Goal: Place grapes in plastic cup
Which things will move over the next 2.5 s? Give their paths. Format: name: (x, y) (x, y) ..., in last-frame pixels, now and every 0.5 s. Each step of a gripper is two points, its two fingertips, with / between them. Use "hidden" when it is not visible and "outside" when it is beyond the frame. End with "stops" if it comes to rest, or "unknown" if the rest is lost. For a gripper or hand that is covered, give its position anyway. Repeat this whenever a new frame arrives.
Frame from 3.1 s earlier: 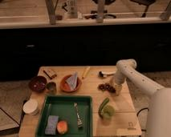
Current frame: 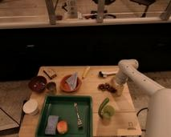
robot's right gripper: (119, 95)/(112, 82) (119, 95)/(112, 82) (119, 95)/(112, 82) (117, 95)/(111, 82) (116, 95)/(110, 82) (115, 96)/(108, 82)

